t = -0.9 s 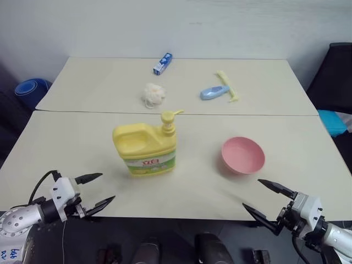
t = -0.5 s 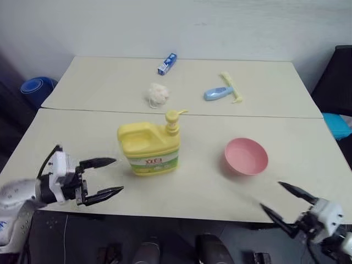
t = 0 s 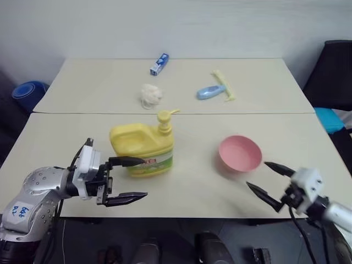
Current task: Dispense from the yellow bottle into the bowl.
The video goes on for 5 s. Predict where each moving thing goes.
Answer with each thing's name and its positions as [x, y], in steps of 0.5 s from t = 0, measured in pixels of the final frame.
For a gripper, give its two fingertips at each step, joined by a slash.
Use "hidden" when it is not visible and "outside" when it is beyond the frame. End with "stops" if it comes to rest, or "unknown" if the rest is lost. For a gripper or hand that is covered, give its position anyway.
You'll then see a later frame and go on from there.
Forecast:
pink bowl: [240, 154] [245, 155] [241, 145] [213, 110] [197, 106] [191, 108] [190, 109] [193, 115] [198, 123] [201, 126] [202, 124]
yellow pump bottle: [145, 147] [149, 145] [149, 144] [145, 145] [148, 143] [150, 141] [153, 141] [153, 141] [151, 141] [151, 142] [154, 143]
left gripper: [146, 161]/[148, 194] [150, 157]/[153, 189] [141, 118]/[144, 149] [173, 97]/[173, 100] [172, 104]/[172, 107] [172, 109]/[171, 111] [172, 110]/[171, 114] [176, 110]/[175, 113] [180, 108]/[179, 112] [182, 110]/[181, 113] [181, 114]/[181, 118]
right gripper: [264, 162]/[246, 182] [237, 162]/[227, 174] [230, 156]/[225, 160] [208, 126]/[203, 133] [194, 122]/[190, 130] [190, 123]/[186, 131] [188, 124]/[184, 132] [192, 130]/[188, 138] [197, 138]/[194, 146] [200, 141]/[196, 150] [200, 139]/[196, 147]

